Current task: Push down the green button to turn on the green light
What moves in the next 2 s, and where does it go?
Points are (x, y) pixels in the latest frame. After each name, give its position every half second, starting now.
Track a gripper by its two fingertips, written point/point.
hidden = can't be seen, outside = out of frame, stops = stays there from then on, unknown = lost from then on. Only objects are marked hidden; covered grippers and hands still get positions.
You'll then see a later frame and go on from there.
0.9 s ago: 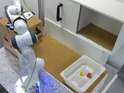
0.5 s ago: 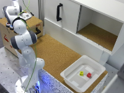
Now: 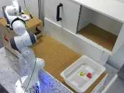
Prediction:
gripper: (18, 25)/(18, 25) (17, 24)/(17, 24) (16, 25)/(16, 25) (17, 26)/(17, 26) (16, 22)/(15, 22)

